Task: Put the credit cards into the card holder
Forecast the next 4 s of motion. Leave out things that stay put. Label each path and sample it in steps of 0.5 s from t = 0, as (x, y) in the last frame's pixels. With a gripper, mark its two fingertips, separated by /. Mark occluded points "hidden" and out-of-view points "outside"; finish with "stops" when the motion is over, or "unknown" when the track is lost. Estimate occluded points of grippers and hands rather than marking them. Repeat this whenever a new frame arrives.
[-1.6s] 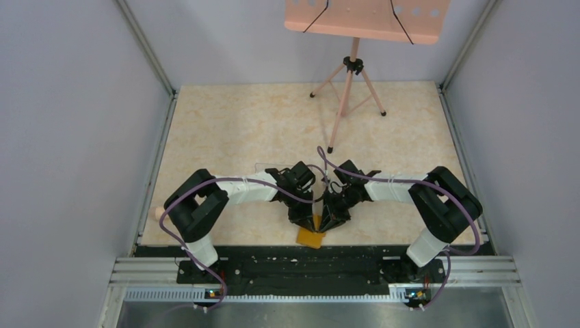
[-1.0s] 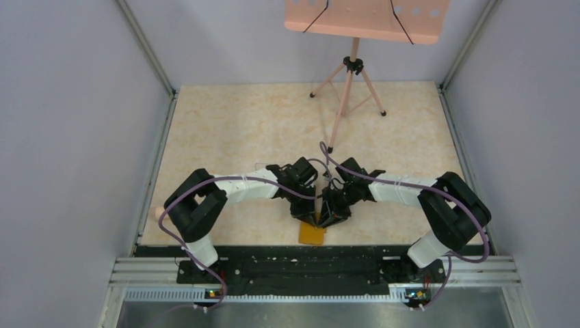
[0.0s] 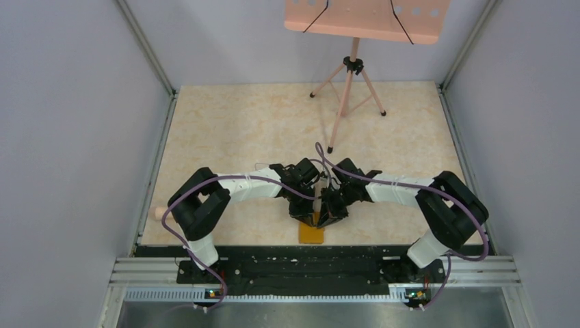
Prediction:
robot's left gripper: (312, 224)/(312, 224) (312, 225)/(312, 225) (312, 226)/(312, 226) (312, 224)/(312, 224) (303, 198)/(321, 193) (263, 167)/(273, 155) (211, 162)/(232, 151) (194, 173)/(218, 166) (199, 157)/(223, 153)
robot's right gripper: (318, 227)/(318, 227) (317, 227)/(317, 227) (319, 229)/(319, 229) (320, 228)/(320, 228) (315, 202)/(333, 202) (343, 180)/(362, 186) (381, 164)/(405, 170) (396, 168)/(421, 174) (394, 156)/(420, 161)

